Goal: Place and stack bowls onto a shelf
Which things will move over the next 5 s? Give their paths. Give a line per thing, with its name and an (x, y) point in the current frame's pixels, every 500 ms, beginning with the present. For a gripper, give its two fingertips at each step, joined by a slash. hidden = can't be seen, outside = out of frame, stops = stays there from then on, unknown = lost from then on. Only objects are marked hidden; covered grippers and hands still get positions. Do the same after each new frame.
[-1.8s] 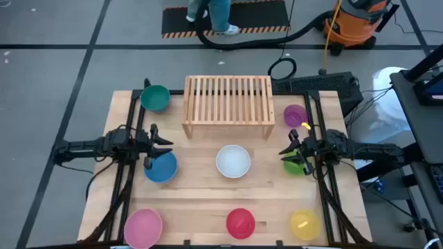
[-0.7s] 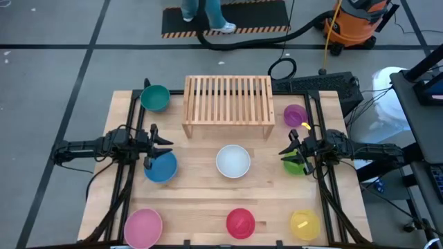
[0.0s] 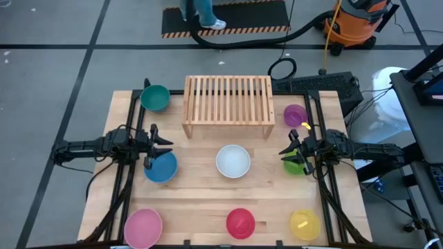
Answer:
robot's right gripper: (280, 160)/(279, 155) (281, 157)/(279, 153) (279, 148)/(278, 144) (280, 144)/(279, 140) (290, 144)/(289, 140) (291, 153)/(291, 150) (292, 154)/(293, 150) (296, 154)/(296, 150) (298, 153)/(298, 149) stops

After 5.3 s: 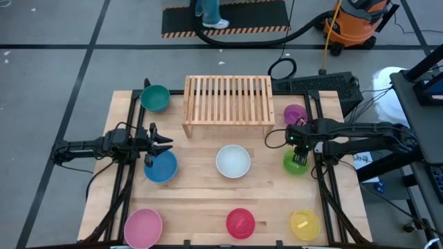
green translucent bowl: (296, 163) (296, 163) (296, 163) (297, 163) (297, 162) (295, 162) (295, 162) (295, 161) (294, 160) (294, 159) (286, 153)
robot's right gripper: (297, 152)/(298, 148) (297, 153)/(298, 150) (296, 152)/(298, 149) (295, 152)/(296, 148) (296, 153)/(297, 149) (295, 153)/(296, 149) (296, 149)/(297, 145) (296, 149)/(298, 146) (297, 149)/(299, 146) (298, 149)/(298, 149) (292, 144)/(292, 144)

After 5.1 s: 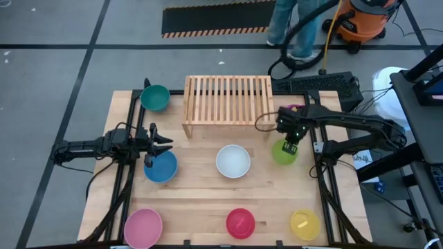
green translucent bowl: (284, 152) (278, 136) (263, 115) (257, 107) (255, 103) (252, 99) stops
robot's left gripper: (173, 142)/(173, 147) (173, 142)/(173, 147) (173, 142)/(173, 147) (173, 142)/(173, 147) (173, 142)/(173, 147) (173, 142)/(173, 147) (173, 141)/(172, 147) (165, 134)/(163, 138) (163, 133)/(160, 137) (153, 127)/(152, 131) (150, 140)/(153, 144)
robot's right gripper: (288, 140)/(288, 140) (284, 124)/(284, 124) (267, 102)/(267, 102) (263, 85)/(263, 85) (260, 89)/(260, 89) (257, 87)/(257, 86) (257, 88)/(257, 85) (264, 76)/(265, 72) (270, 74)/(271, 70) (270, 79)/(271, 75) (287, 77)/(288, 73)

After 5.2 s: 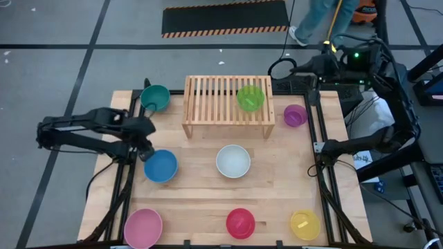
blue bowl: (161, 166) (161, 166) (161, 166) (161, 166) (160, 166) (159, 166) (160, 167) (161, 167) (167, 162) (181, 136) (196, 110)
robot's left gripper: (152, 146)/(154, 150) (157, 144)/(160, 149) (165, 146)/(166, 151) (171, 149)/(170, 154) (172, 152)/(170, 157) (173, 150)/(171, 155) (173, 153)/(171, 158) (169, 157)/(169, 157) (170, 151)/(170, 151) (183, 119)/(183, 119) (190, 99)/(190, 99)

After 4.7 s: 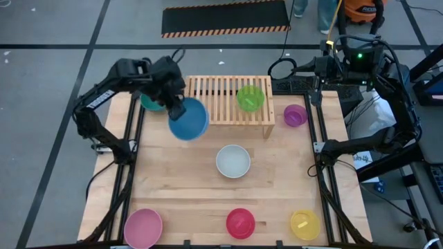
blue bowl: (188, 119) (201, 104) (204, 97) (205, 96) stops
robot's left gripper: (183, 106)/(183, 106) (195, 94)/(195, 94) (194, 85)/(194, 85) (197, 89)/(198, 89) (197, 88)/(198, 90) (190, 81)/(191, 83) (177, 83)/(178, 86) (173, 84)/(174, 88) stops
robot's right gripper: (291, 75)/(292, 70) (291, 75)/(292, 70) (291, 75)/(292, 70) (291, 75)/(292, 71) (291, 75)/(292, 71) (291, 77)/(292, 72) (306, 91)/(307, 87) (301, 108)/(302, 104) (300, 139)/(300, 136) (295, 161)/(295, 158) (268, 182)/(267, 178)

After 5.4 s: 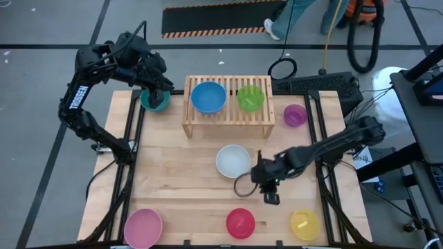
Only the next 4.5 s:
red bowl: (240, 223) (240, 223) (240, 223) (240, 223) (240, 223) (242, 219) (245, 205) (259, 168) (260, 130) (262, 99)
robot's right gripper: (260, 193)/(259, 189) (245, 205)/(245, 201) (243, 207)/(244, 203) (242, 210)/(243, 207) (241, 212)/(242, 208) (242, 208)/(242, 208) (247, 193)/(247, 193) (262, 152)/(262, 152) (267, 109)/(267, 109) (269, 82)/(269, 82)

